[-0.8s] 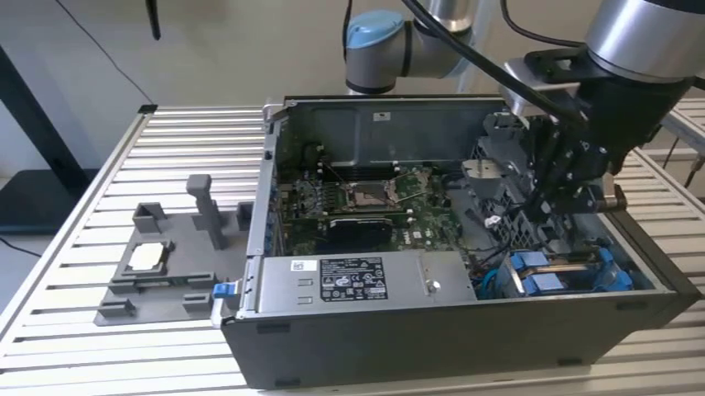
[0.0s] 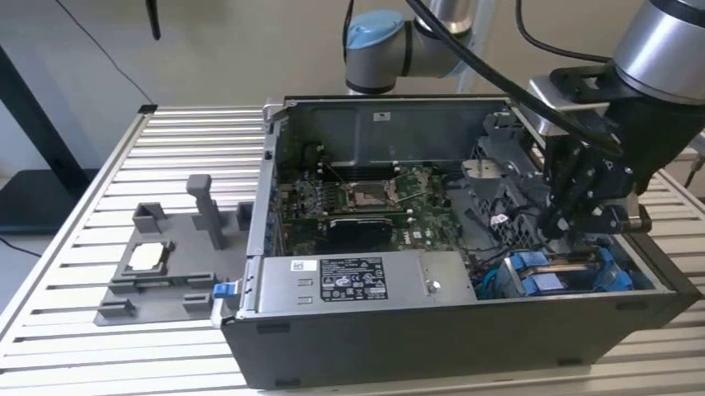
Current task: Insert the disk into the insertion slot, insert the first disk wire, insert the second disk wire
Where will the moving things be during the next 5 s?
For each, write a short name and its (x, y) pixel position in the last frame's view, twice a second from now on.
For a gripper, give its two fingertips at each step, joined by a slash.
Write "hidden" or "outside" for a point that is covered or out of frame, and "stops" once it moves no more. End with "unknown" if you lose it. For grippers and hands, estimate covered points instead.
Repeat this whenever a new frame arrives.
gripper: (545, 225)/(547, 229) (552, 232)/(555, 236) (555, 236)/(557, 240) (555, 234)/(557, 238) (558, 237)/(560, 241) (558, 239)/(560, 243) (558, 240)/(560, 245) (558, 242)/(560, 246) (557, 243)/(559, 247) (557, 245)/(558, 250) (555, 243)/(559, 253)

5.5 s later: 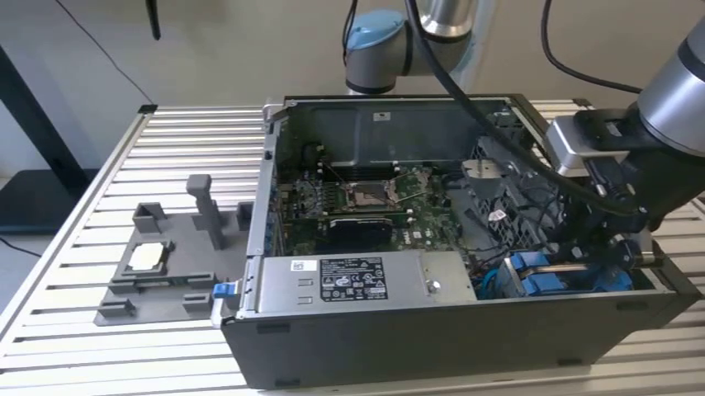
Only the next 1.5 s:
gripper: (556, 238)/(562, 254) (559, 234)/(566, 249) (563, 228)/(570, 244) (566, 222)/(574, 239)

